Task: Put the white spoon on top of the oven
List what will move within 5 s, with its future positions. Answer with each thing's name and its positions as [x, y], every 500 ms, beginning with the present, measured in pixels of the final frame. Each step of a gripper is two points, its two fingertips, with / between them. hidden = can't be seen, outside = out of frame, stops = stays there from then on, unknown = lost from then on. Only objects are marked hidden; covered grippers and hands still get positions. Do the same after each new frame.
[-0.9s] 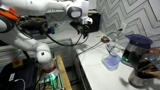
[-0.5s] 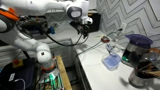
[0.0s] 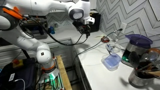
white spoon: [100, 37] [100, 37] [100, 37] [100, 37] [100, 37] [100, 37] [100, 37] [100, 37] [100, 37] [100, 36] [100, 33]
gripper: [87, 38]/[82, 34] [92, 37]/[89, 33] [93, 36]/[89, 32] [95, 36]/[91, 33] [97, 36]/[93, 33] [97, 36]/[93, 33] [97, 36]/[93, 33] [98, 38]/[94, 35] [100, 36]/[96, 35] [99, 36]/[98, 36] [100, 34]/[99, 34]

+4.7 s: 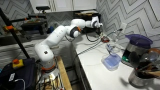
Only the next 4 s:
white spoon: [100, 35] [100, 31] [100, 27] [100, 27] [103, 22] [101, 18] [95, 16] [90, 13] [89, 13]
gripper: [100, 36]/[99, 35] [100, 33]/[99, 32] [100, 27]/[99, 27] [99, 28]/[98, 27] [103, 25]/[102, 24] [96, 14]/[95, 14] [88, 12]/[88, 12] [89, 11]/[88, 11] [88, 12]/[87, 11]

